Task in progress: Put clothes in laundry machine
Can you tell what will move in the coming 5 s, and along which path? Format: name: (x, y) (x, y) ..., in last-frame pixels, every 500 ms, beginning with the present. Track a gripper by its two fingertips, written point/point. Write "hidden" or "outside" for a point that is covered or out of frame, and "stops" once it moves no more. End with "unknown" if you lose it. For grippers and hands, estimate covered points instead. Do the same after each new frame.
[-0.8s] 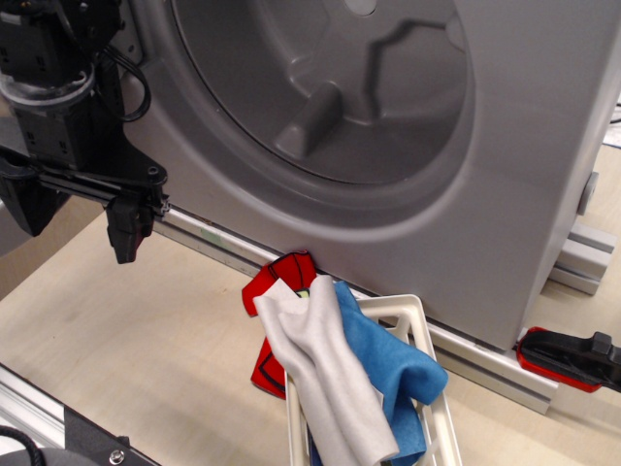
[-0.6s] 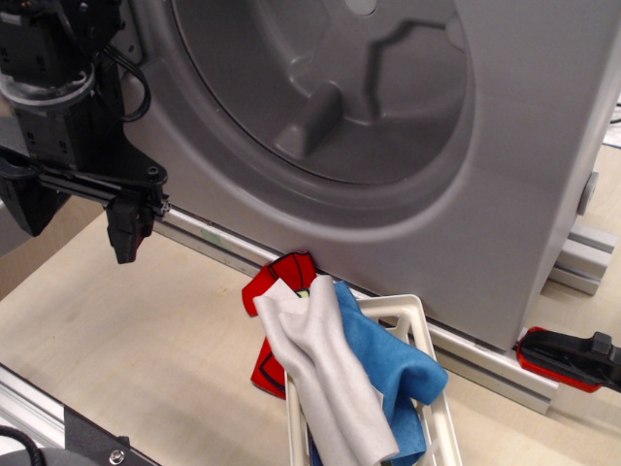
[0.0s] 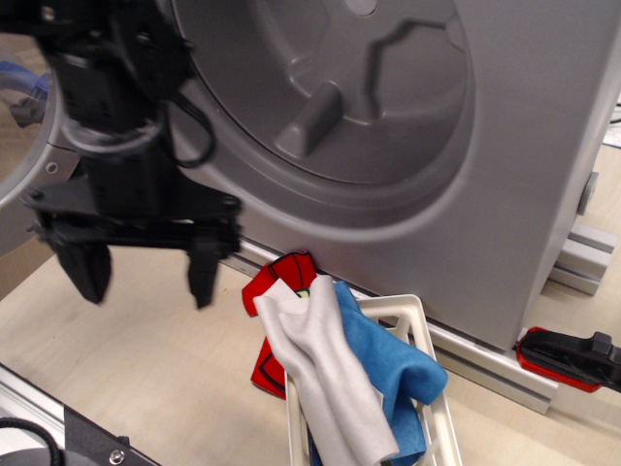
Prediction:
white cloth: (326, 373) (326, 373) (326, 373) (326, 373) (325, 373) (324, 374) (322, 375) (315, 354) (301, 324) (278, 260) (256, 183)
light blue cloth: (386, 375) (386, 375) (386, 375) (386, 375) (385, 378) (383, 386) (380, 394) (380, 365) (376, 333) (362, 273) (345, 198)
dark blue felt garment: (335, 445) (335, 445) (335, 445) (335, 445) (335, 445) (335, 446) (335, 447) (336, 439) (333, 429) (319, 385) (301, 322)
green felt garment: hidden hidden hidden hidden hidden hidden hidden hidden (382, 433) (364, 381) (347, 307)
small red felt garment: hidden hidden hidden hidden hidden hidden hidden hidden (336, 400) (316, 347) (297, 278)
black robot gripper: (94, 301)/(202, 307) (207, 355)/(311, 350) (264, 387)/(366, 385) (289, 410)/(387, 408) (309, 427)/(395, 425) (319, 435)/(384, 431) (330, 443)/(373, 437) (325, 408)/(358, 404) (314, 372)/(343, 370) (296, 313)/(325, 310) (278, 239)/(307, 235)

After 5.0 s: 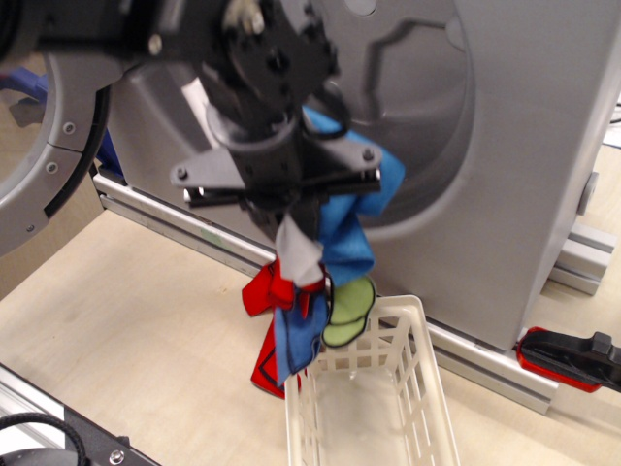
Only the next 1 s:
white cloth: (256, 183) (275, 131) (293, 79)
light blue cloth: (345, 198) (360, 147) (375, 96)
dark blue felt garment: (301, 322) (314, 266) (327, 209)
green felt garment: (347, 307) (363, 249) (378, 192)
small red felt garment: (297, 278) (311, 223) (326, 169)
black robot gripper: (278, 239)/(307, 235) (295, 185)/(324, 182) (313, 132)/(341, 128)

